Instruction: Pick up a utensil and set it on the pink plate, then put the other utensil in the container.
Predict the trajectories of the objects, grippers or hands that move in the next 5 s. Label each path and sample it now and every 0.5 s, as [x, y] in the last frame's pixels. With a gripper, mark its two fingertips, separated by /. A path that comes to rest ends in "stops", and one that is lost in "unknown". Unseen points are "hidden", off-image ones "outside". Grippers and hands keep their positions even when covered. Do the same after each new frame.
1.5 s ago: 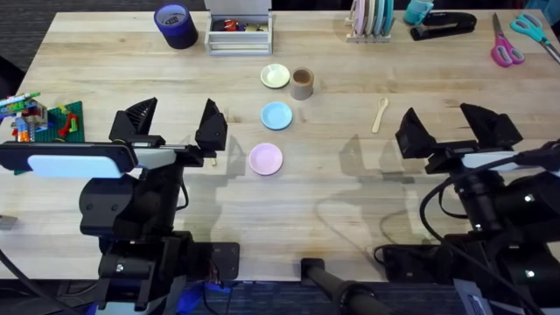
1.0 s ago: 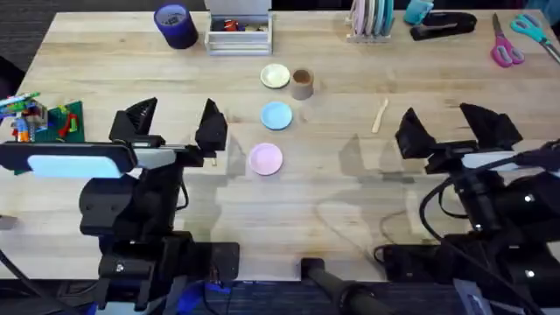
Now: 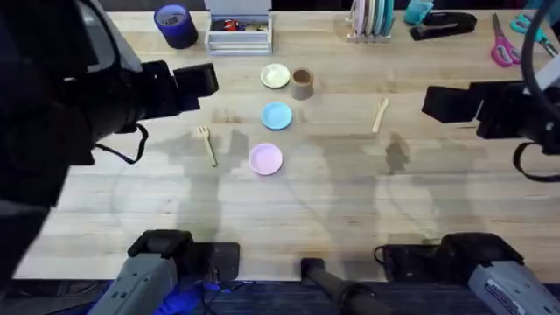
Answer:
small wooden fork: [208, 146] [208, 146] [208, 146] [208, 146] [208, 146] [208, 146] [208, 147] [209, 149] [209, 151] [218, 143] [256, 147]
robot's left gripper: [149, 85]/[200, 77] [164, 121]/[210, 108] [167, 127]/[212, 114] [176, 135]/[216, 122] [182, 141]/[220, 128] [188, 148]/[224, 135] [191, 145]/[215, 135] [206, 137]/[209, 136] [206, 138]/[208, 137] [215, 130]/[216, 130] [261, 131]/[262, 131]

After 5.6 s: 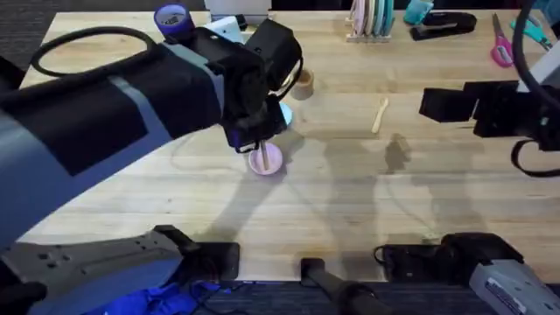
robot's left gripper: [260, 136]/[261, 135] [263, 135]/[264, 134] [262, 141]/[262, 141] [261, 147]/[262, 147] [260, 149]/[264, 147] [256, 152]/[266, 147] [245, 133]/[288, 124] [246, 130]/[288, 137] [233, 96]/[272, 110] [232, 98]/[268, 113] [231, 98]/[268, 113]

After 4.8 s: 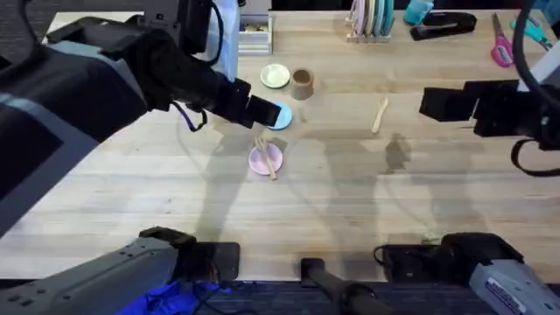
small wooden spoon: [380, 115] [380, 115] [380, 115] [380, 115] [380, 115] [380, 115] [378, 114] [376, 113] [373, 107] [372, 81] hidden
robot's right gripper: [430, 95]/[483, 94] [425, 81]/[472, 92] [387, 91]/[425, 102] [373, 102]/[408, 115] [368, 103]/[400, 113] [368, 105]/[393, 112] [378, 108]/[381, 109] [379, 108]/[380, 108] [372, 106]/[373, 106] [378, 57]/[378, 57] outside

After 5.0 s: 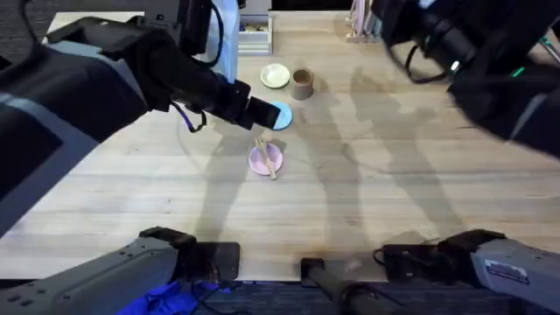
small wooden spoon: hidden [343, 20] [325, 25] [310, 31] [307, 45] [304, 52] [303, 58] [303, 63] [303, 66] [302, 69] [299, 71]
robot's left gripper: [231, 100]/[267, 115] [231, 100]/[267, 115] [232, 94]/[268, 109] [234, 80]/[271, 96] [234, 80]/[271, 95] [234, 80]/[271, 95] [234, 80]/[271, 95] [234, 80]/[271, 95] [234, 80]/[271, 95] [234, 80]/[271, 95] [233, 89]/[270, 104]
robot's right gripper: outside [345, 0]/[346, 0] [328, 13]/[329, 13] [312, 25]/[313, 25] [310, 38]/[310, 37] [308, 42]/[308, 42] [305, 51]/[305, 51] [305, 57]/[305, 57] [311, 55]/[311, 55] [304, 68]/[304, 68] [302, 73]/[305, 71]

